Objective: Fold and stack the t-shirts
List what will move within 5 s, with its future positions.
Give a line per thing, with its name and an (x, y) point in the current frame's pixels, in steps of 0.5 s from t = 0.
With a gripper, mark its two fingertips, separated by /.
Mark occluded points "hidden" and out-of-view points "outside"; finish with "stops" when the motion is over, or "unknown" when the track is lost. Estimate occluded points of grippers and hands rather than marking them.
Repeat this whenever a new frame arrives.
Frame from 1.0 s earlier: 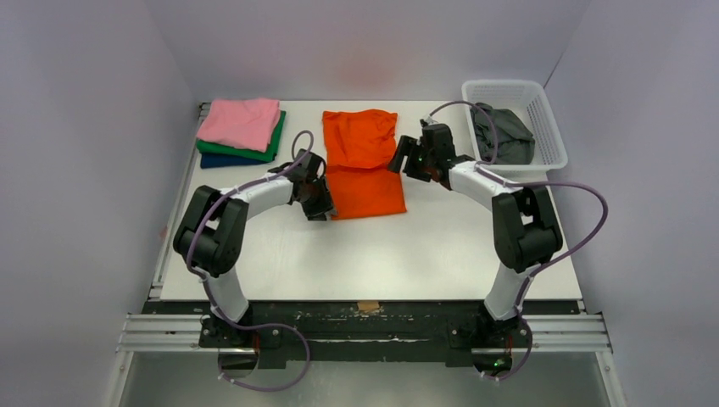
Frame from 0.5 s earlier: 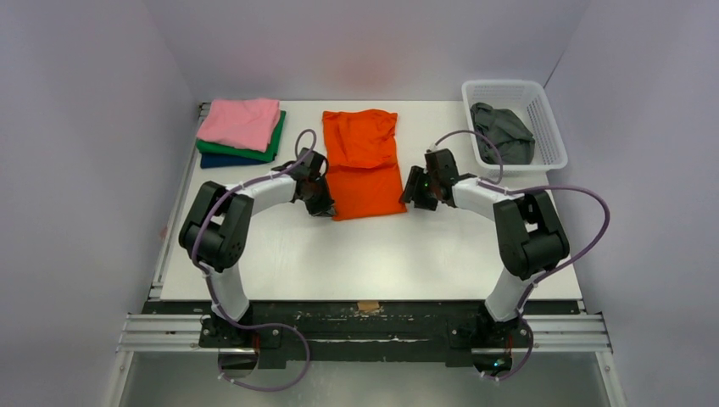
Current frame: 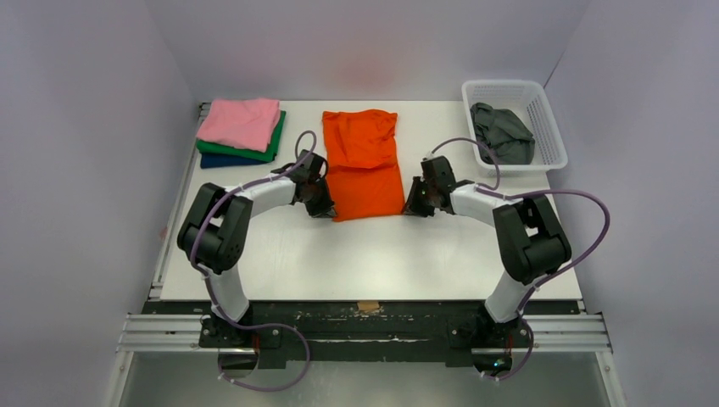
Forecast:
orange t-shirt: (364, 164) (361, 176) (358, 188) (359, 182) (359, 177) (358, 177) (358, 176) (339, 164) (291, 137) (256, 108) (243, 115)
robot's left gripper: (336, 215)/(336, 215) (332, 238)/(332, 238) (328, 208)/(328, 208) (323, 167)/(323, 167) (321, 156)/(321, 156) (303, 178)/(325, 162) (329, 180)/(338, 175) (311, 160)/(311, 160) (270, 112)/(270, 112) (244, 86)/(244, 86) (212, 90)/(219, 91)
robot's right gripper: (403, 211)/(404, 212) (406, 228)/(406, 228) (404, 192)/(404, 192) (400, 149)/(400, 149) (392, 134)/(392, 134) (384, 140)/(406, 147) (389, 157)/(411, 164) (393, 151)/(416, 155) (396, 152)/(419, 155) stops

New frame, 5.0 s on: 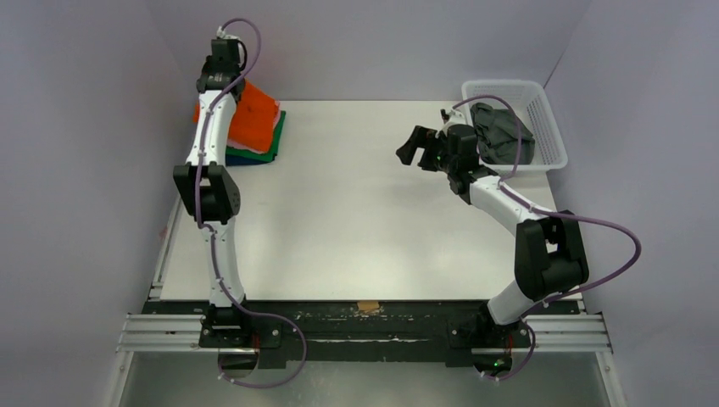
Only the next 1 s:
robot's left gripper: (210, 91)/(218, 92) (191, 106)/(223, 96) (263, 193)/(293, 183)
robot's right gripper: (399, 151)/(422, 155) (417, 148)/(440, 159) (436, 157)/(462, 168)

